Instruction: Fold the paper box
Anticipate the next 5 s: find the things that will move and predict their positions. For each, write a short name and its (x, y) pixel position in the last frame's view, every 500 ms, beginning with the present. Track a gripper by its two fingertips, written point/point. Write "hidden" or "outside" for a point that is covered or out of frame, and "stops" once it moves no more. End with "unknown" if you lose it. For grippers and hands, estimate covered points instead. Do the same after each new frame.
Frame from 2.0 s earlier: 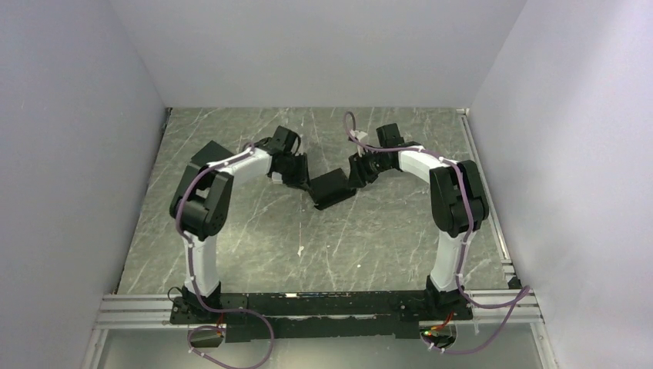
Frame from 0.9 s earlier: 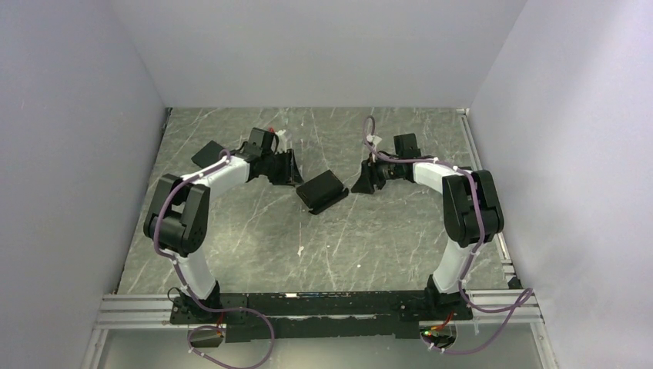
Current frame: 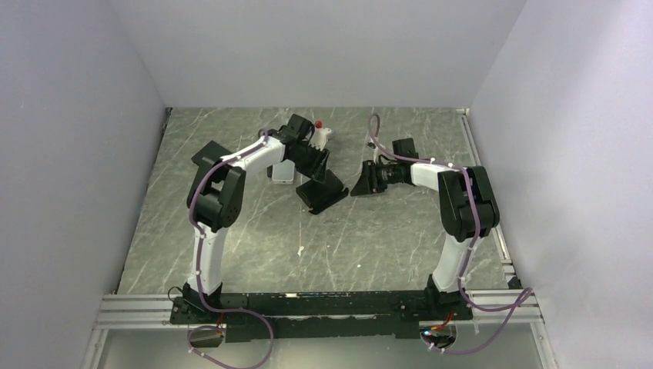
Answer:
black paper box: (322, 192) (322, 192) (322, 192) (322, 192) (322, 192) (325, 196) (331, 204) stops
robot's left gripper: (317, 178)/(324, 182) (317, 179)/(326, 185) (310, 176)/(329, 188) (296, 155)/(313, 163) (310, 177)/(322, 183) (316, 192)/(325, 194) (317, 201)/(326, 200) stops

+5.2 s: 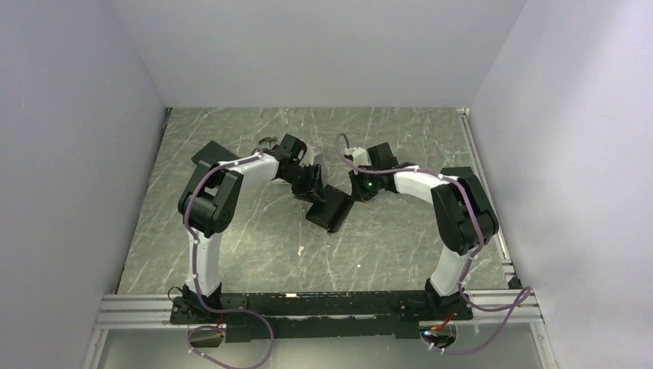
robot's left gripper: (316, 203)/(326, 202) (315, 203)/(324, 202) (314, 203)/(323, 202) (315, 204)/(323, 204) (317, 205)/(325, 206) (318, 206)/(326, 207) (320, 208)/(327, 208) (322, 208)/(330, 208) (311, 185)/(324, 185) (294, 182)/(307, 181) (304, 192)/(317, 193)
robot's right gripper: (351, 199)/(351, 199) (350, 201)/(350, 201) (349, 201)/(349, 201) (348, 201)/(349, 201) (349, 201)/(349, 201) (349, 196)/(349, 196) (339, 194)/(340, 193) (337, 188)/(340, 185) (344, 187)/(349, 177) (357, 242)/(350, 224) (349, 241)/(345, 230)

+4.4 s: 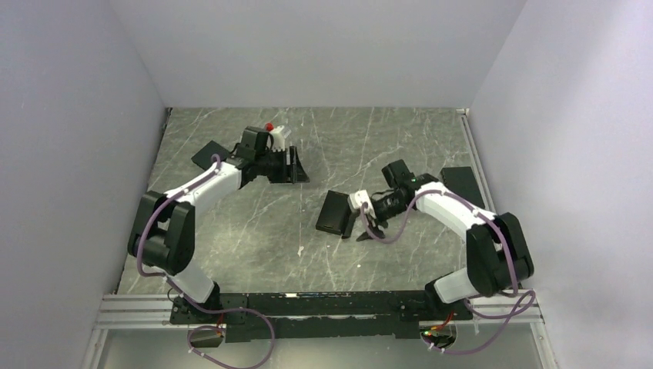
robot's left gripper: (295, 180)/(309, 180) (303, 191)/(316, 192) (307, 194)/(319, 194) (309, 199)/(322, 199) (311, 207)/(323, 207) (314, 207)/(325, 207) (316, 207)/(324, 207) (317, 207)/(326, 207) stops
robot's right gripper: (356, 239)/(350, 220) (350, 241)/(346, 230) (346, 243)/(343, 236) (345, 237)/(345, 236) (347, 230)/(347, 230) (346, 230)/(346, 230) (348, 228)/(348, 228) (347, 228)/(347, 228) (345, 230)/(345, 230) (342, 230)/(342, 230) (338, 233)/(338, 233)

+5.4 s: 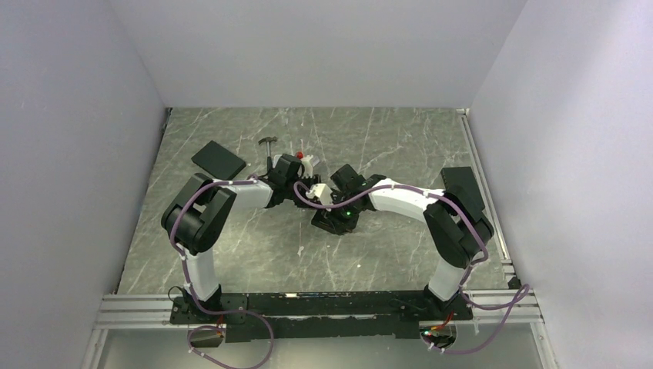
robot's right gripper: (338, 232)/(338, 232) (337, 230)/(337, 230) (337, 228)/(338, 225) (336, 223)/(338, 217) (353, 239)/(349, 228) (353, 225)/(352, 214) (351, 208)/(354, 203) (341, 210)/(342, 209) (343, 212)/(345, 212) (347, 211)/(348, 211) (351, 211)/(352, 211)

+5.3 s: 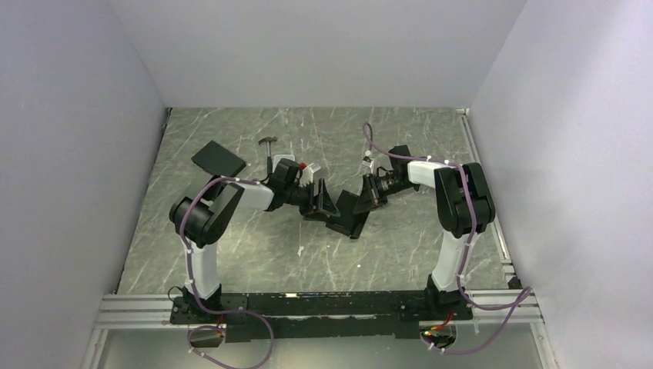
black paper box: (348, 214) (355, 212) (357, 211) (357, 211) (361, 211) (368, 211) (368, 211) (368, 211) (365, 210) (349, 169) (344, 150)
robot's left gripper: (328, 220)/(339, 215) (335, 218)/(346, 216) (338, 217)/(348, 216) (338, 218)/(350, 216) (338, 217)/(350, 213) (342, 217)/(353, 211) (351, 219)/(360, 212) (362, 218)/(365, 216) (359, 218)/(362, 215) (342, 177)/(345, 177) (334, 160)/(334, 162)
robot's right gripper: (354, 212)/(355, 212) (359, 200)/(363, 199) (365, 211)/(373, 210) (365, 210)/(368, 210) (369, 209)/(371, 210) (377, 210)/(378, 211) (378, 211)/(378, 211) (378, 211)/(379, 212) (385, 194)/(387, 195) (390, 155)/(404, 135) (384, 188)/(387, 152)

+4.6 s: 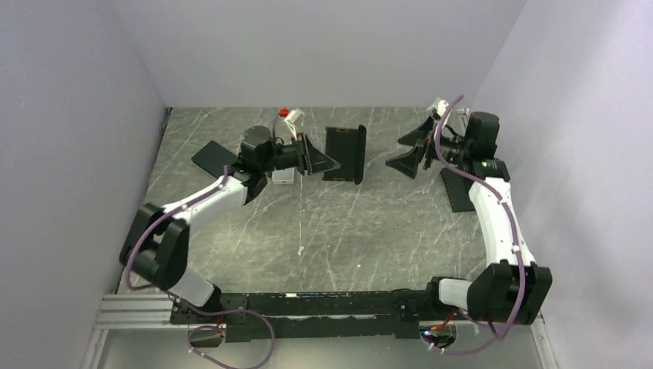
black paper box: (345, 154) (344, 148) (343, 142) (343, 136) (342, 133) stops
robot's left gripper: (337, 165)/(339, 165) (333, 158)/(334, 159) (333, 150)/(333, 152) (336, 148)/(335, 150) stops
robot's right gripper: (387, 160)/(398, 140) (379, 190)/(380, 155) (367, 176)/(369, 153) (364, 168)/(365, 156) (363, 164)/(364, 157) (363, 161)/(364, 154) (363, 157)/(363, 153) (362, 156)/(363, 154) (360, 157)/(361, 155) (359, 158)/(359, 155) (357, 161)/(357, 159)

